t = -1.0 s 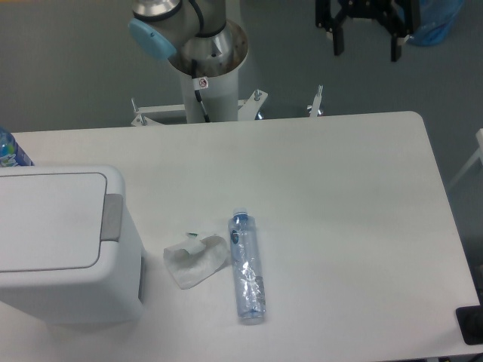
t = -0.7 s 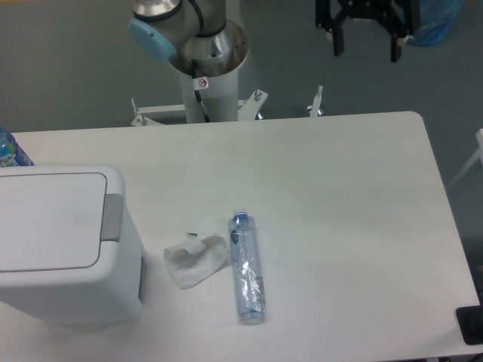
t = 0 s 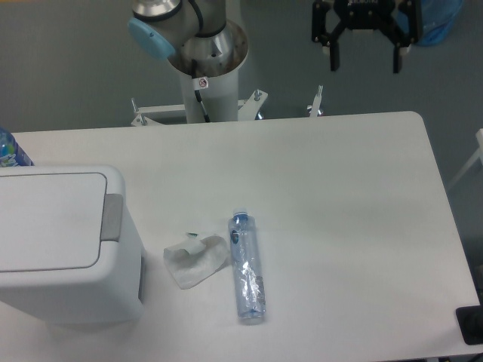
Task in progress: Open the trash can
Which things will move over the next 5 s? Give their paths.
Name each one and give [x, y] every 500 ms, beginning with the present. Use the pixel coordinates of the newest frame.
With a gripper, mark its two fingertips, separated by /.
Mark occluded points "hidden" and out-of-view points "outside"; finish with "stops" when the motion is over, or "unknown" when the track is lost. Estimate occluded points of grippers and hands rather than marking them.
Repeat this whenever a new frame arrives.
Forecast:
gripper: [382, 75]/[323, 73] [344, 102]/[284, 103] [290, 143]/[228, 147] [232, 182]/[169, 182] [197, 200]/[134, 199] [180, 213]/[118, 212] [170, 218]/[108, 217] [166, 223]/[105, 221] stops

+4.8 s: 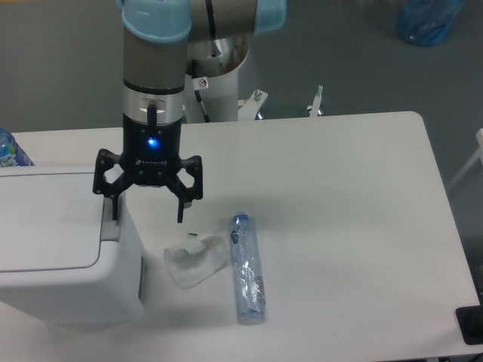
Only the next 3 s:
gripper: [165, 225]/[105, 224] [165, 225]/[105, 224] [166, 226]/[105, 224] [166, 227]/[106, 225] [166, 226]/[105, 225] [182, 227]/[118, 223] [296, 202]/[235, 208]

